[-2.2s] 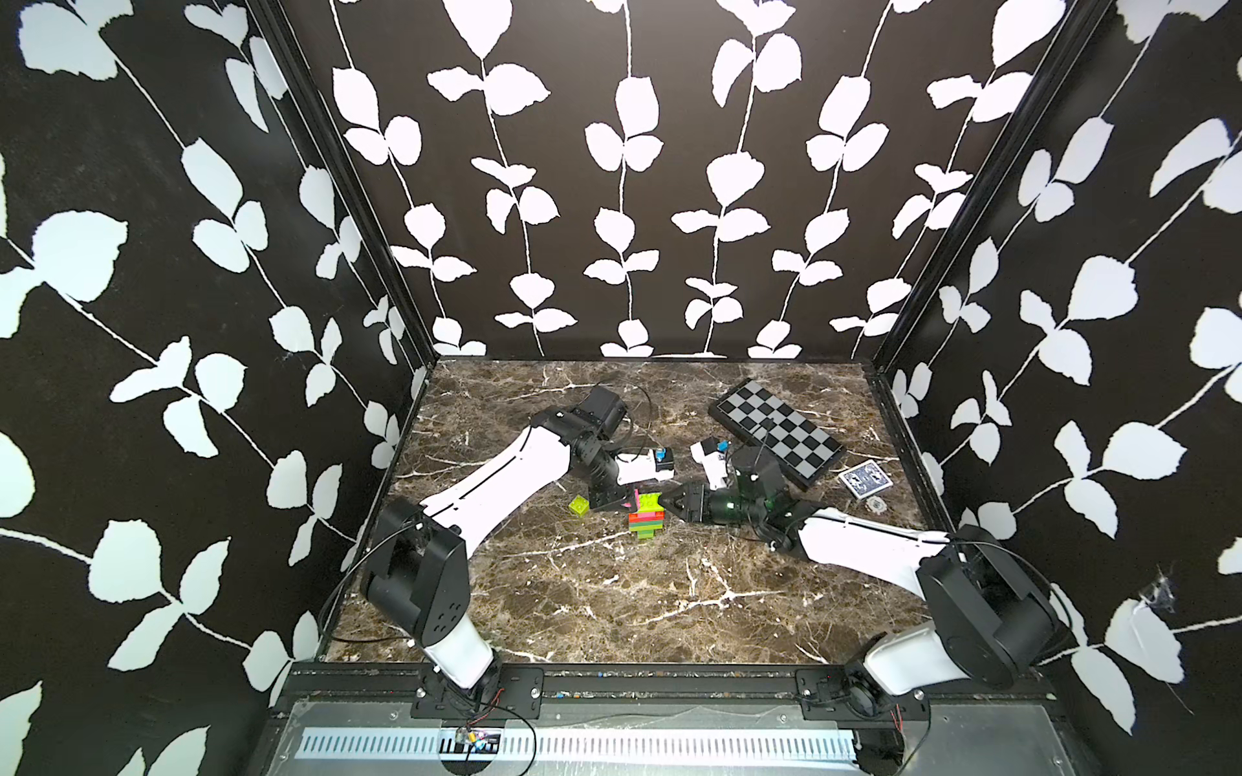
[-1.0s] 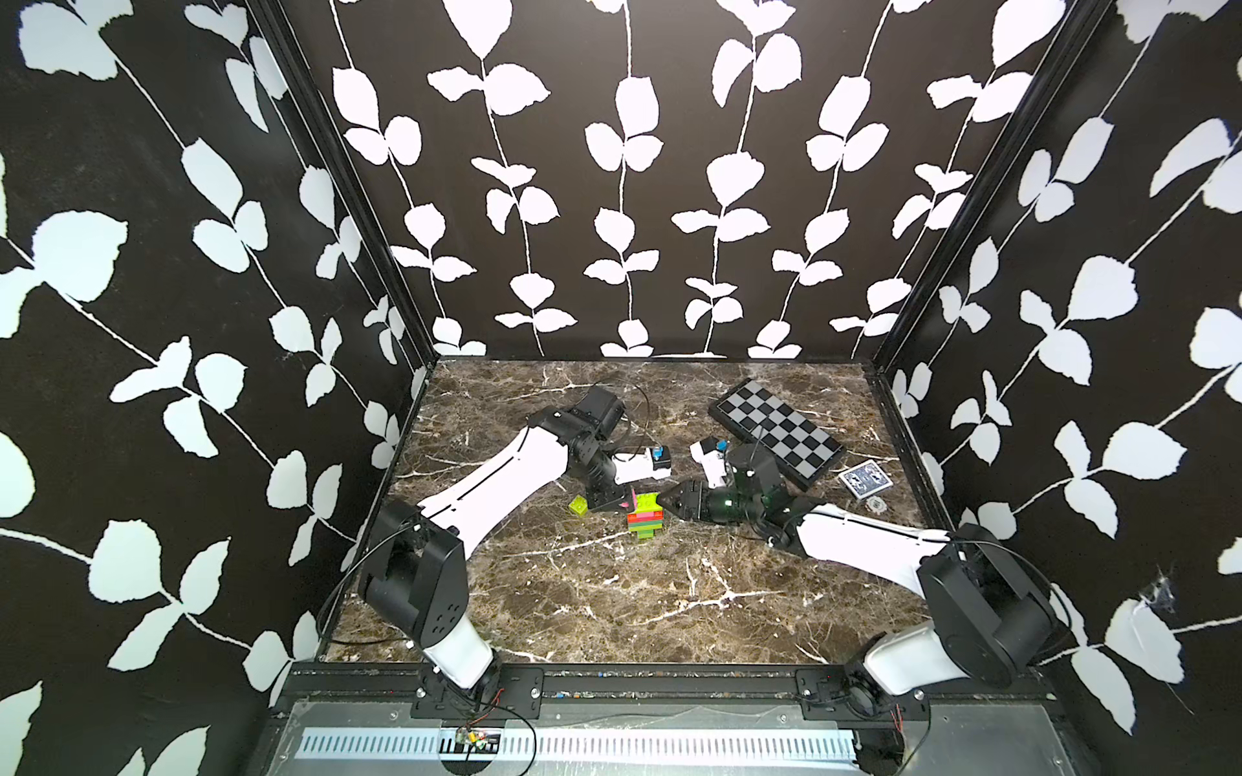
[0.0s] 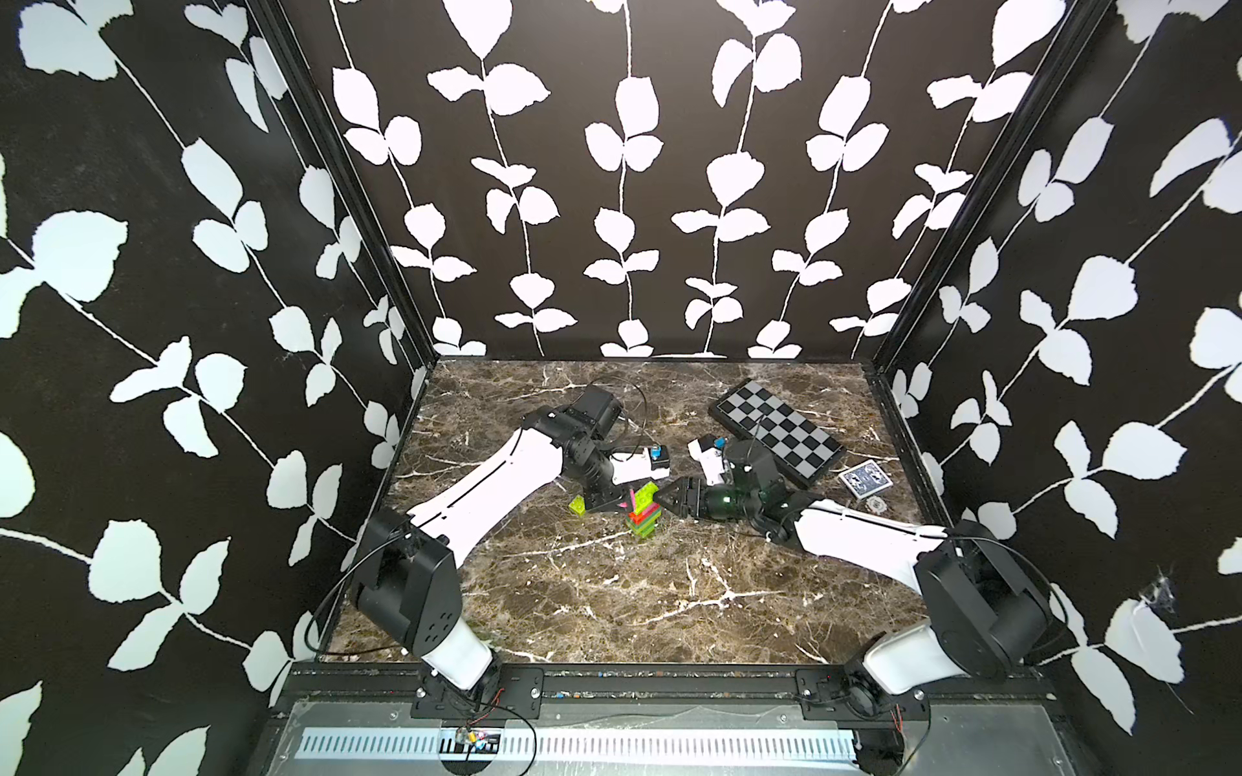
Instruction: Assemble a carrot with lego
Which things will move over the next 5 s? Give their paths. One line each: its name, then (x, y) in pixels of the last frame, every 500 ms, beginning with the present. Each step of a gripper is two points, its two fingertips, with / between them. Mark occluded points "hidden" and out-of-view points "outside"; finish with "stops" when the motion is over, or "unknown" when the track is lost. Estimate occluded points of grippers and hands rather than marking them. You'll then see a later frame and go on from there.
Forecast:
robot's left gripper: (628, 494)/(630, 509) (622, 489)/(627, 504) (613, 476)/(622, 490) (610, 478)/(619, 491) (610, 480)/(618, 493) (610, 489)/(618, 502) (610, 499)/(618, 511) (607, 509)/(616, 521) (611, 511)/(621, 523) stops
robot's right gripper: (654, 497)/(673, 502) (656, 492)/(677, 495) (649, 475)/(667, 475) (653, 485)/(669, 482) (657, 487)/(672, 485) (663, 500)/(677, 499) (666, 510)/(680, 508) (671, 484)/(686, 482) (647, 479)/(660, 473) stops

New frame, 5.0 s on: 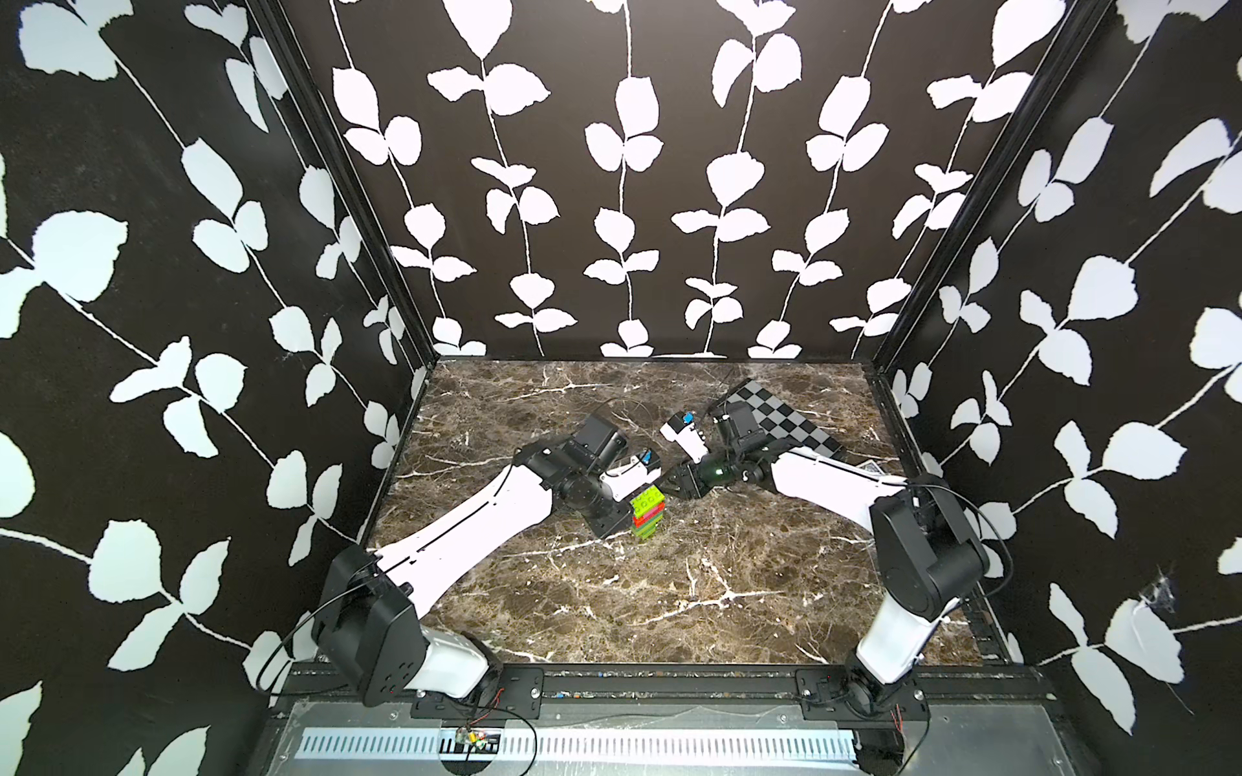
robot's right gripper: (654, 487)/(664, 480) (655, 490)/(665, 483) (657, 488)/(666, 481) (673, 467)/(685, 463) (655, 477)/(667, 478) (650, 486)/(661, 487) stops

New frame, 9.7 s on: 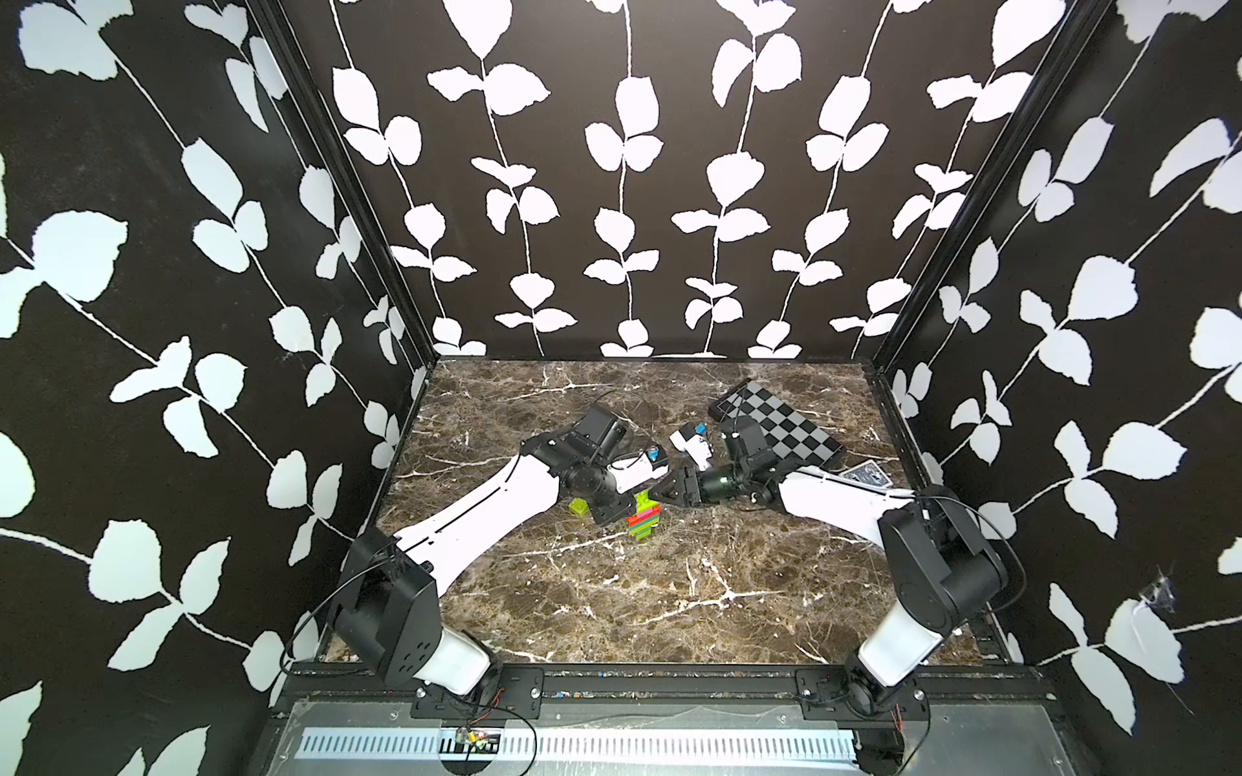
robot's left gripper: (624, 498)/(631, 511) (624, 499)/(630, 512) (620, 499)/(628, 512) (620, 502)/(628, 516) (624, 501)/(631, 514) (618, 501)/(630, 524) (576, 470)/(603, 493) (561, 499)/(591, 515) (569, 500)/(589, 514) (561, 495)/(573, 502) (659, 506)/(666, 523)
robot's right gripper: (649, 496)/(662, 497) (646, 493)/(657, 495) (647, 491)/(657, 493) (647, 491)/(658, 493) (649, 492)/(663, 494) (651, 491)/(667, 494) (679, 459)/(698, 459) (688, 468)/(706, 468) (690, 470)/(707, 470) (703, 469)/(721, 469) (752, 468)/(778, 474)

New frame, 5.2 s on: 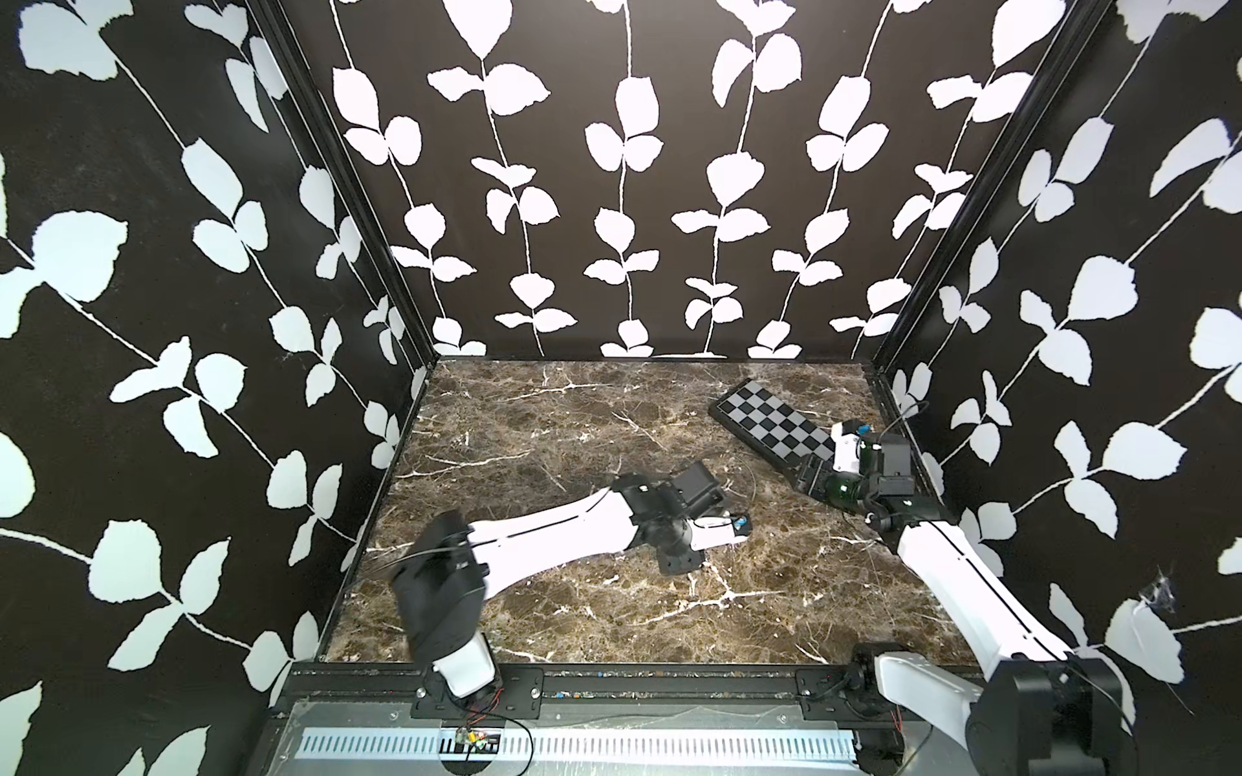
small lime green lego brick: hidden hidden (702, 574) (702, 574) (702, 574) (700, 574) (699, 573) (702, 557) (706, 539) (705, 530) (703, 524)
robot's left gripper: (691, 542)/(694, 558) (707, 564)/(708, 585) (686, 479)/(701, 509) (633, 434)/(659, 453) (628, 439)/(654, 457) (623, 443)/(650, 461) (620, 444)/(647, 463) (607, 456)/(633, 479) (604, 495)/(620, 536) (613, 480)/(630, 519) (600, 475)/(619, 513)
robot's right gripper: (783, 467)/(811, 478) (788, 487)/(817, 501) (737, 518)/(766, 520) (686, 548)/(708, 543) (690, 572)/(708, 564) (695, 584)/(711, 573) (696, 590)/(712, 575) (696, 581)/(706, 571) (706, 543)/(716, 536) stops

